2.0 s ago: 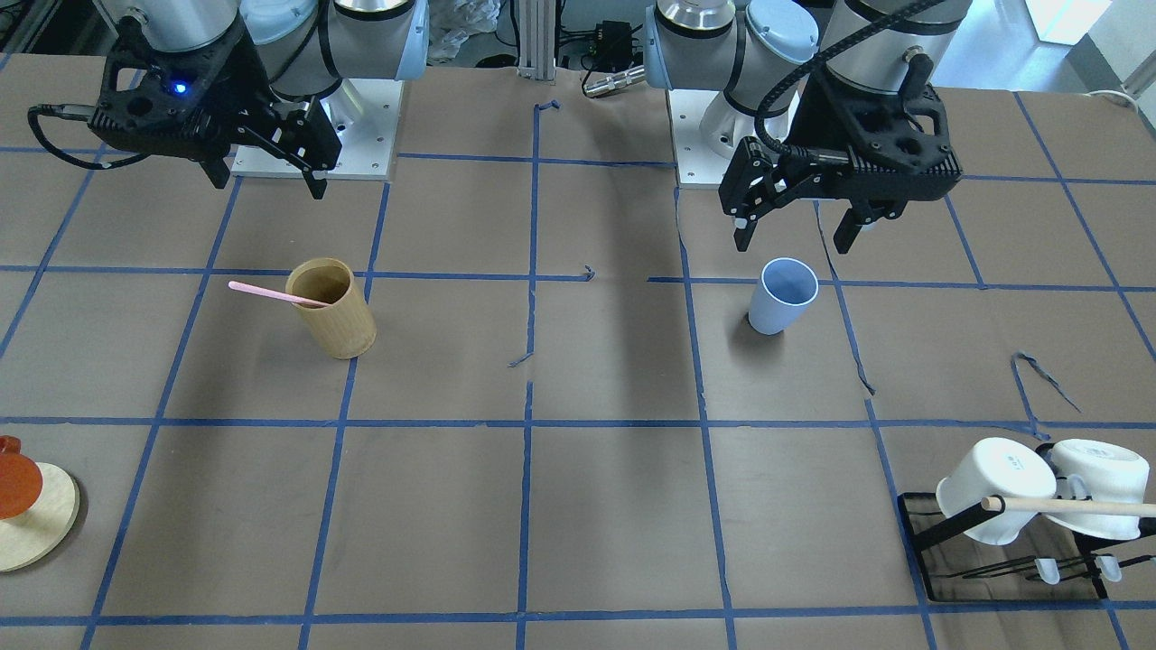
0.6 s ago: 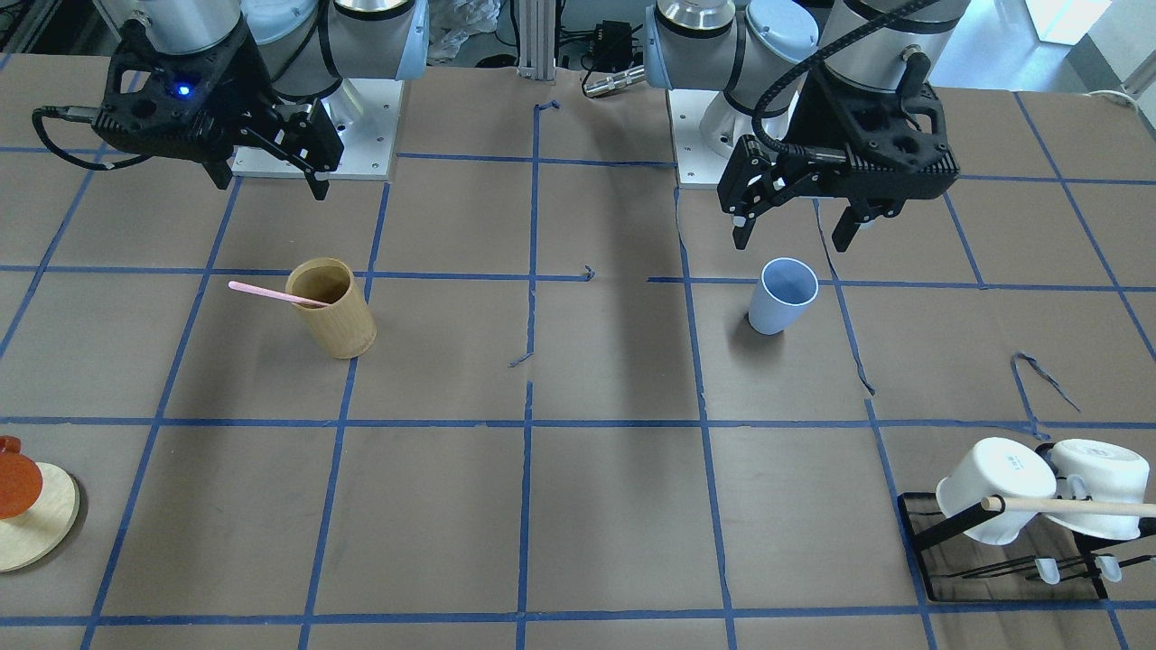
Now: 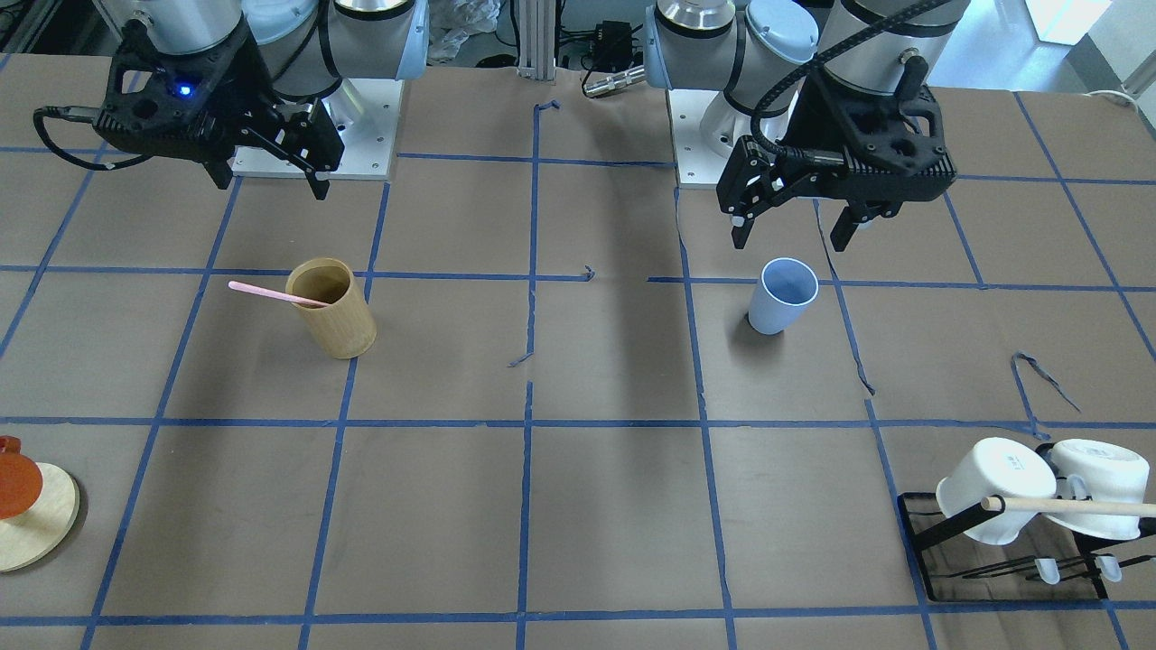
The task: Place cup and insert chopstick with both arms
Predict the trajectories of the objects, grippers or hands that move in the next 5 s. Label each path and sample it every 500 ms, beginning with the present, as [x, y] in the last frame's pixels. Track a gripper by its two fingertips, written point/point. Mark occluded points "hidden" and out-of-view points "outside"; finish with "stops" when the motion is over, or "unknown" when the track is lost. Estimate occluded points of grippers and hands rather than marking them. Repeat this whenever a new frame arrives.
light blue cup: [782, 296] [782, 296] [782, 296] [782, 296] [782, 296] [782, 296] [774, 295] [745, 291] [658, 291] [563, 291] [536, 296]
robot's left gripper: [831, 246]/[741, 244] [833, 251]/[745, 249] [872, 274]/[793, 268] [868, 273]/[806, 272] [855, 270]/[798, 270] [840, 281]/[789, 281] [815, 285]/[795, 285] [782, 284]/[778, 284] [671, 273]/[668, 273] [585, 270]/[582, 271] [561, 278]/[557, 278]
robot's right gripper: [322, 195]/[232, 185] [315, 202]/[225, 191] [298, 226]/[207, 213] [231, 267]/[153, 236] [233, 302]/[182, 256] [257, 313]/[207, 266] [247, 327]/[204, 288] [249, 325]/[219, 299] [257, 323]/[231, 302] [242, 317]/[238, 314] [228, 316]/[223, 312]

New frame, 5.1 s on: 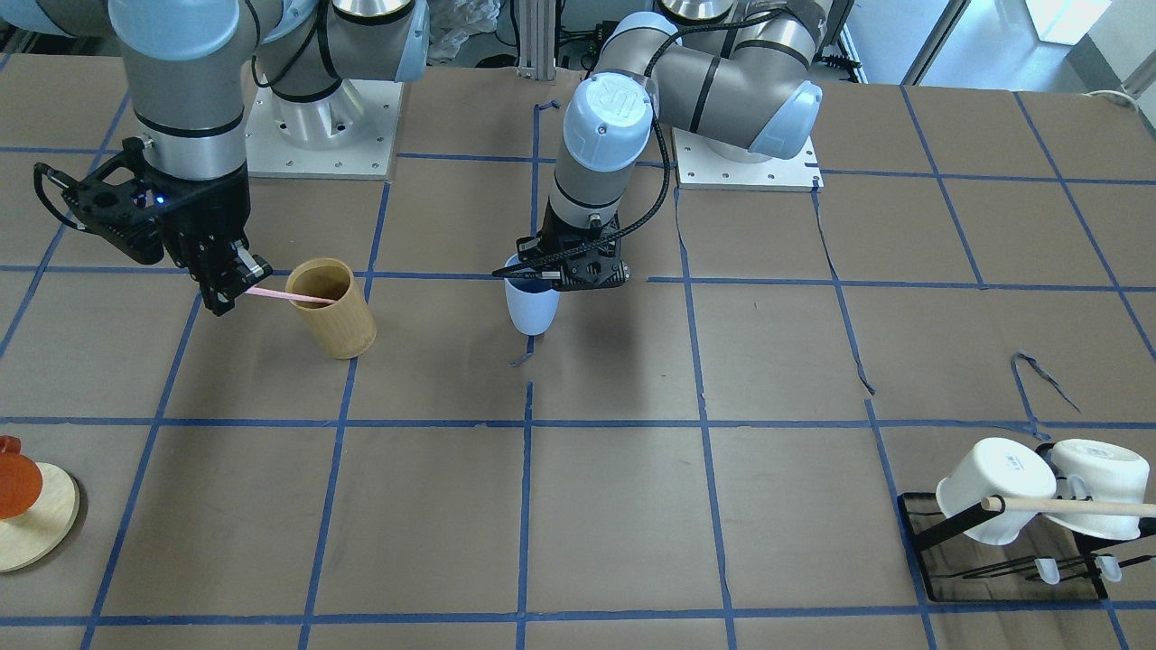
pink chopstick: [282, 294] [266, 277] [250, 260] [297, 265] [387, 273] [443, 275] [500, 277] [518, 277] [528, 271] [551, 256] [553, 256]
robot's left gripper: [560, 280]/[556, 280] [564, 282]/[547, 283] [634, 281]/[560, 279] [795, 259]/[707, 253] [838, 230]/[746, 226] stops
robot's right gripper: [224, 312]/[219, 309] [203, 288]/[197, 284] [176, 274]/[169, 269] [188, 272]/[182, 268] [320, 283]/[314, 279] [429, 274]/[422, 271] [477, 274]/[471, 271] [485, 272]/[479, 269] [487, 274]/[480, 270] [510, 282]/[453, 251] [482, 296]/[405, 259]

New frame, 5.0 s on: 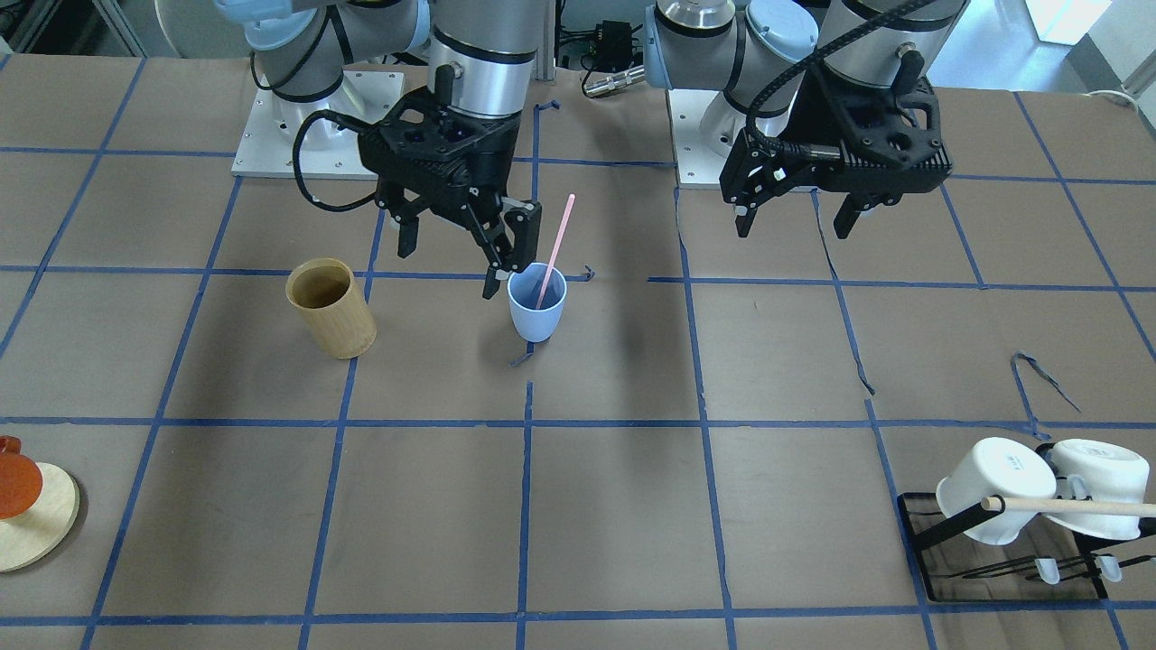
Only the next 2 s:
robot's right gripper: [482, 296]/[405, 259] [371, 310]/[288, 273] [258, 267]/[162, 235] [303, 213]/[209, 209] [307, 194]/[213, 192]

